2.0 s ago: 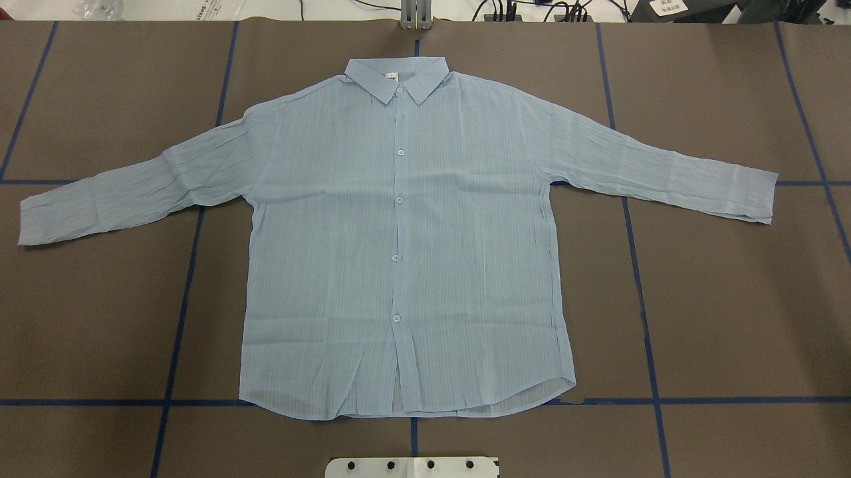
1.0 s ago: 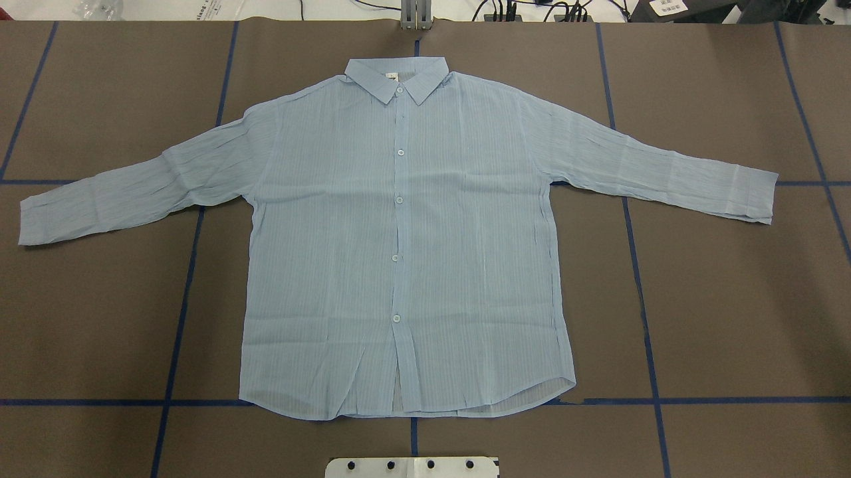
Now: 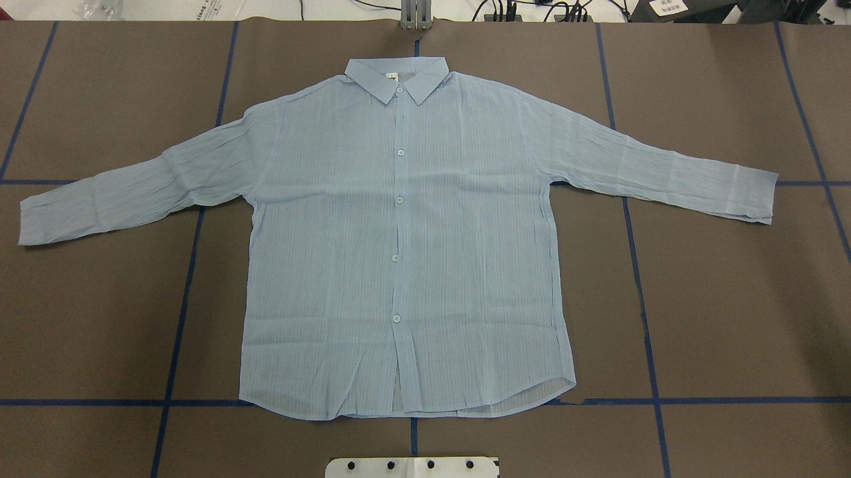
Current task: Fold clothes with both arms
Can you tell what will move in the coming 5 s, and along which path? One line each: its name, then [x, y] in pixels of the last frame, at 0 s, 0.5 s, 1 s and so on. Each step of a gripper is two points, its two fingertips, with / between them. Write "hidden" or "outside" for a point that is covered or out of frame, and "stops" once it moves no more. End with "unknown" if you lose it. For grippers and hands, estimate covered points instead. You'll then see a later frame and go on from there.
robot's right gripper: outside [843, 166]/outside [769, 169]/[809, 158] [761, 173]/[785, 165] [768, 181]/[787, 175] [768, 184]/[783, 179] [771, 180]/[773, 179] [758, 158]/[758, 158] [724, 111]/[724, 111] [596, 83]/[596, 83] [476, 70]/[476, 70]

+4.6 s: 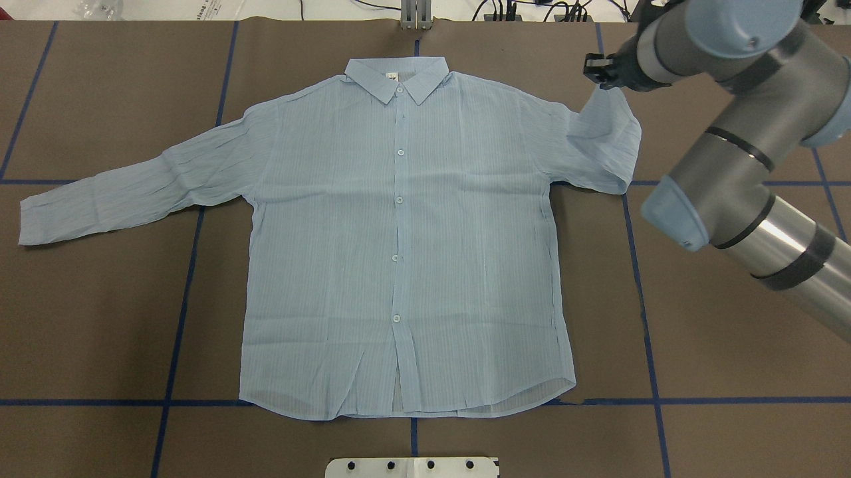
robot's left gripper: outside outside outside outside outside outside outside outside outside outside/[21, 203] [13, 217]/[40, 222]
robot's right gripper: [565, 80]/[565, 80] [450, 70]/[450, 70] [386, 69]/[386, 69] [348, 107]/[348, 107] [329, 127]/[329, 127] [291, 102]/[325, 108] [310, 68]/[365, 80] [411, 35]/[469, 40] [572, 17]/[630, 13] [662, 35]/[718, 26] [670, 40]/[727, 31]

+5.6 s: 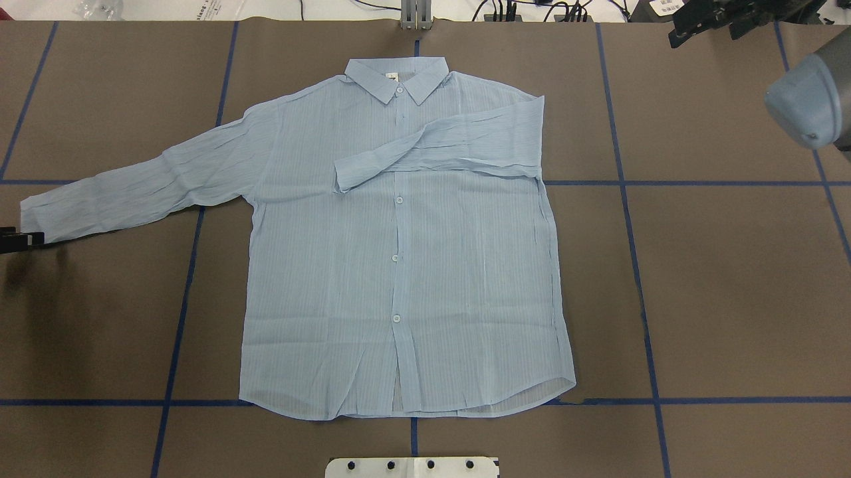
light blue button-up shirt: [376, 242] [376, 242] [376, 242] [376, 242] [381, 242] [388, 242] [395, 244] [401, 247] stops
robot's left gripper: [18, 232]/[44, 237] [21, 239]/[45, 244] [29, 242]/[41, 245] [37, 241]/[37, 241] [78, 198]/[78, 198] [160, 129]/[161, 129] [256, 87]/[256, 87] [366, 100]/[367, 100] [427, 125]/[427, 125] [449, 157]/[449, 157] [460, 165]/[480, 170]

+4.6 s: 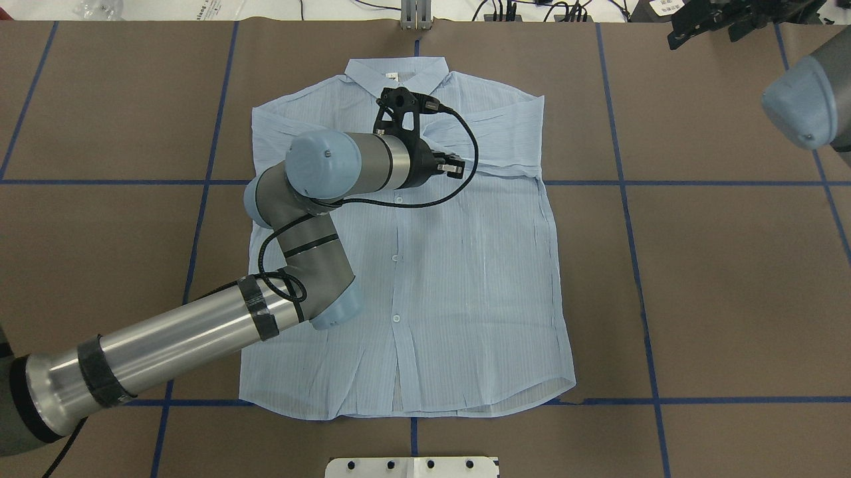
robot's left gripper: [455, 160]/[456, 160] [458, 167]/[490, 175] [437, 159]/[482, 169] [345, 123]/[384, 142] [246, 93]/[278, 122] [227, 93]/[259, 123] [227, 93]/[259, 122] [229, 93]/[260, 122] [232, 93]/[265, 120] [216, 118]/[253, 137] [209, 213]/[250, 220]
robot's right gripper: [672, 44]/[728, 36] [671, 44]/[728, 36] [636, 59]/[692, 54] [535, 83]/[589, 81] [437, 99]/[487, 97] [409, 135]/[454, 127] [426, 148]/[467, 132] [452, 142]/[490, 119] [501, 101]/[542, 75] [539, 120]/[589, 103] [586, 184]/[641, 183]

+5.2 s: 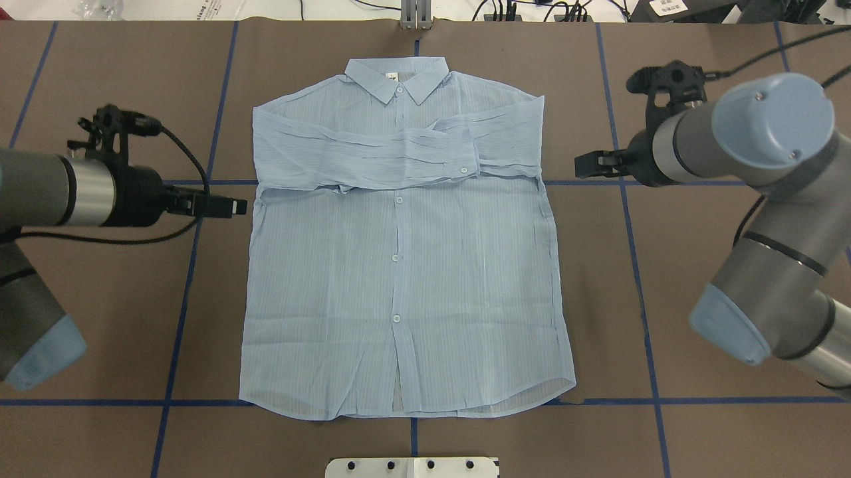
robot's left gripper: [216, 246]/[258, 252] [213, 333]/[262, 334] [221, 373]/[267, 372] [236, 383]/[264, 383] [238, 389]/[262, 389] [241, 397]/[262, 398] [246, 398]/[258, 398] [247, 396]/[255, 396] [251, 392]/[251, 392] [259, 390]/[259, 390] [261, 387]/[261, 387]
robot's right gripper: [591, 210]/[644, 212] [591, 260]/[642, 263] [588, 265]/[639, 268] [588, 265]/[639, 268] [588, 266]/[639, 269] [587, 267]/[638, 270] [586, 269]/[637, 271] [586, 269]/[637, 271] [585, 269]/[636, 272] [580, 291]/[631, 295] [571, 336]/[620, 339]

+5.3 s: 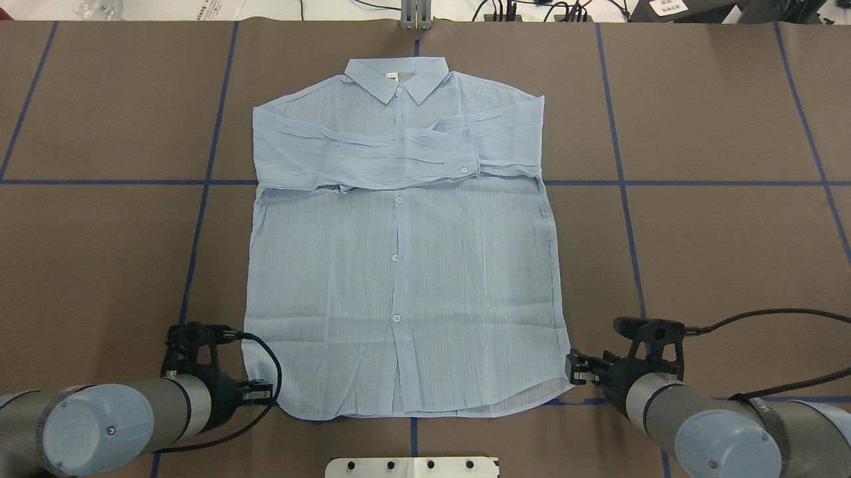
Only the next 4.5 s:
light blue button-up shirt: [403, 248] [403, 248] [403, 248] [403, 248] [407, 251] [415, 300] [415, 298] [413, 247] [411, 221] [413, 216]
robot's left gripper: [262, 384]/[263, 384] [270, 385]/[270, 385] [271, 385]/[271, 385] [271, 384]/[271, 384] [272, 385]/[272, 385] [225, 424]/[226, 424] [230, 367]/[230, 367] [234, 226]/[235, 226] [232, 166]/[233, 166] [256, 151]/[257, 152]
robot's right gripper: [572, 354]/[604, 356] [567, 372]/[590, 374] [560, 378]/[576, 378] [566, 376]/[567, 376] [578, 377]/[578, 377] [633, 399]/[633, 399] [624, 339]/[624, 339] [589, 229]/[589, 229] [577, 150]/[578, 150] [572, 130]/[572, 130]

